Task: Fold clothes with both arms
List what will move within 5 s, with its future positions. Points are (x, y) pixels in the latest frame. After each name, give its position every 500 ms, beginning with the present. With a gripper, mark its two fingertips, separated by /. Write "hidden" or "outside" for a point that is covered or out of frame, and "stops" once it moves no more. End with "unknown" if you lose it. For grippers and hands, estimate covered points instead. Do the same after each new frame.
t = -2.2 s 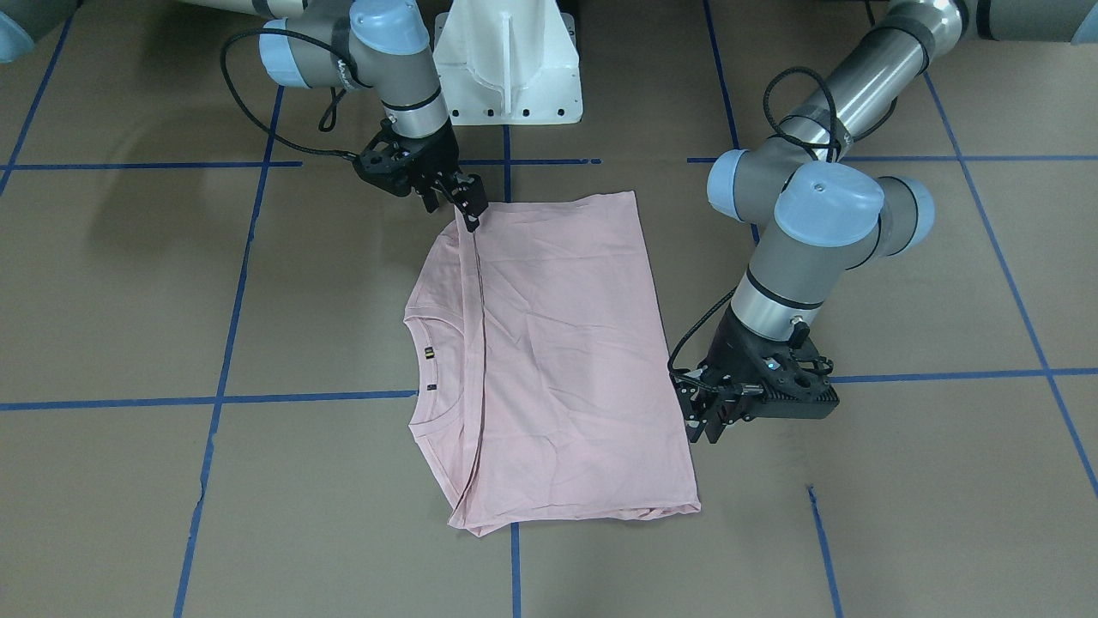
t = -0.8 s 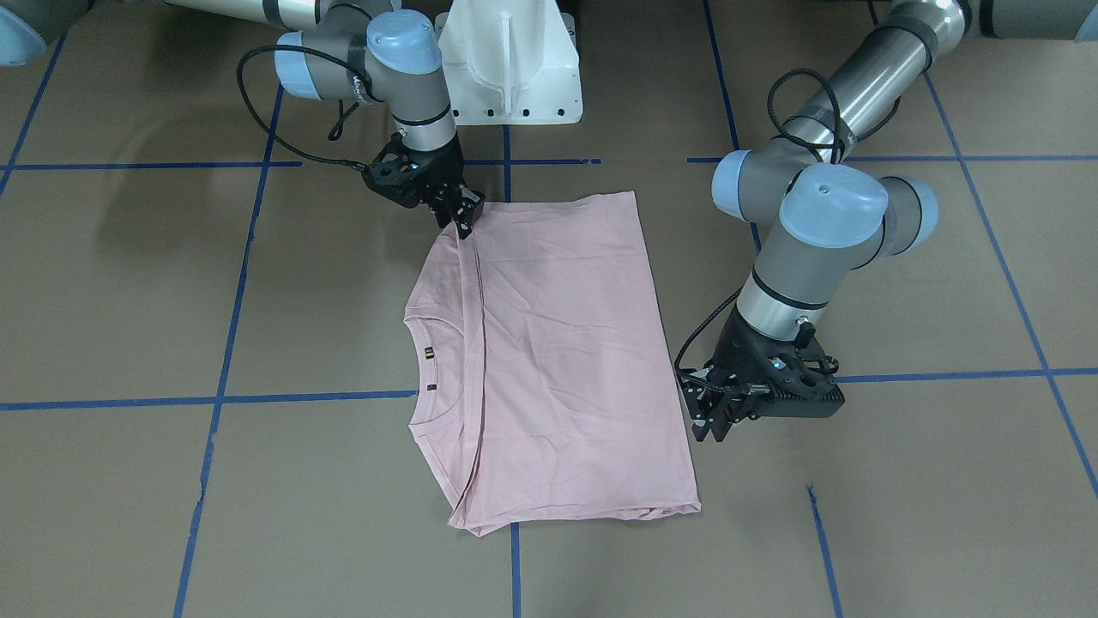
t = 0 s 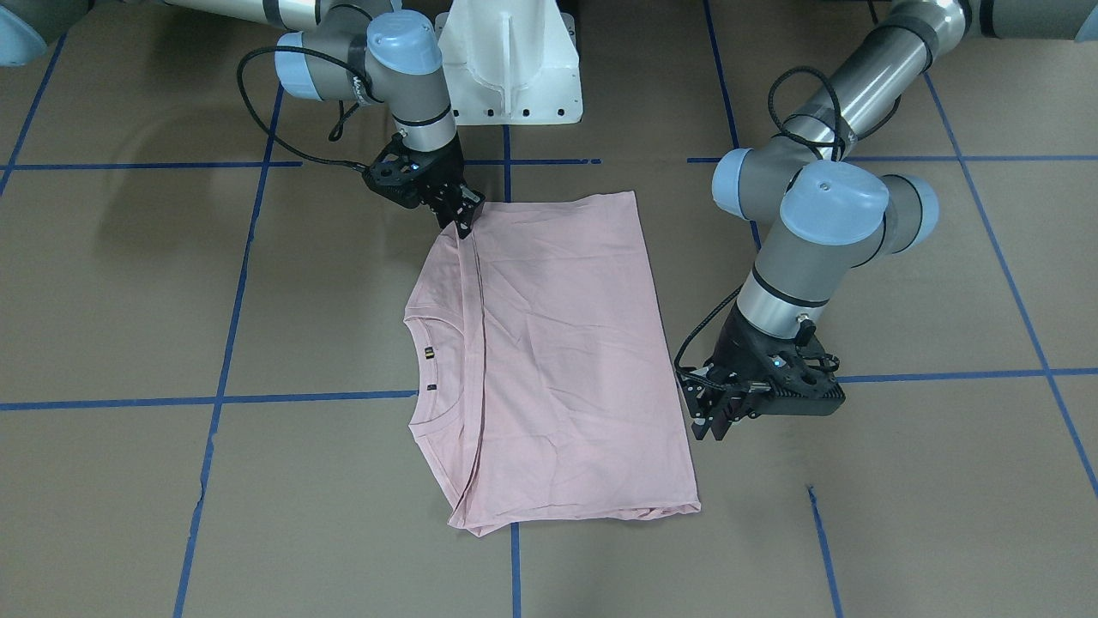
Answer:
pink t-shirt: (547, 364) (547, 364) (547, 364) (546, 362) (544, 358) (543, 354) (542, 354) (542, 354) (542, 354) (530, 342) (516, 328)
robot's left gripper: (714, 438)/(696, 438) (715, 438)/(697, 438) (711, 428)/(694, 428) (671, 293)/(654, 294) (639, 205)/(620, 209) (632, 190)/(610, 196) (631, 188)/(610, 194) (631, 190)/(613, 196) (617, 191)/(617, 191) (605, 147)/(605, 147) (604, 169)/(604, 169)
robot's right gripper: (465, 237)/(448, 228) (457, 232)/(457, 232) (459, 229)/(458, 229) (455, 217)/(454, 216) (452, 211)/(452, 211) (451, 209)/(450, 209) (451, 208)/(451, 208) (452, 208)/(451, 208) (451, 207)/(451, 207) (431, 157)/(430, 157) (419, 157)/(419, 157)

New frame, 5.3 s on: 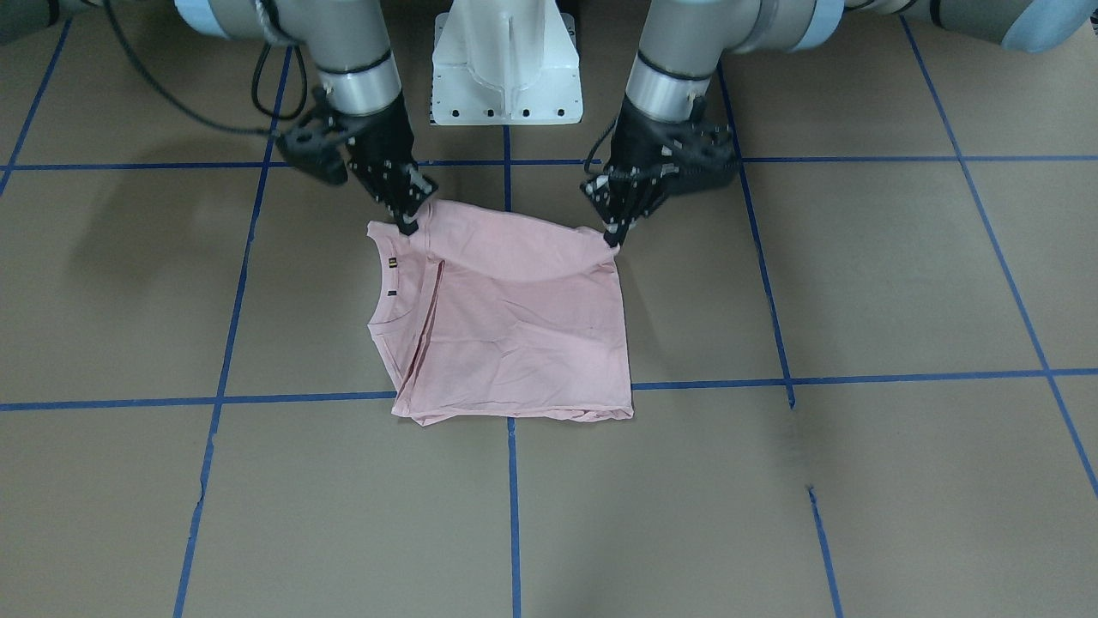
pink t-shirt: (508, 319) (505, 328) (503, 336) stops
robot's left gripper: (611, 244)/(611, 244) (612, 315)/(611, 315) (614, 359)/(612, 359) (695, 461)/(657, 464) (777, 463)/(708, 459) (1018, 442)/(942, 422) outside outside outside outside outside
robot's right gripper: (412, 232)/(411, 231) (416, 308)/(415, 307) (419, 360)/(417, 359) (397, 491)/(355, 472) (289, 506)/(227, 484) (18, 478)/outside outside outside outside outside outside

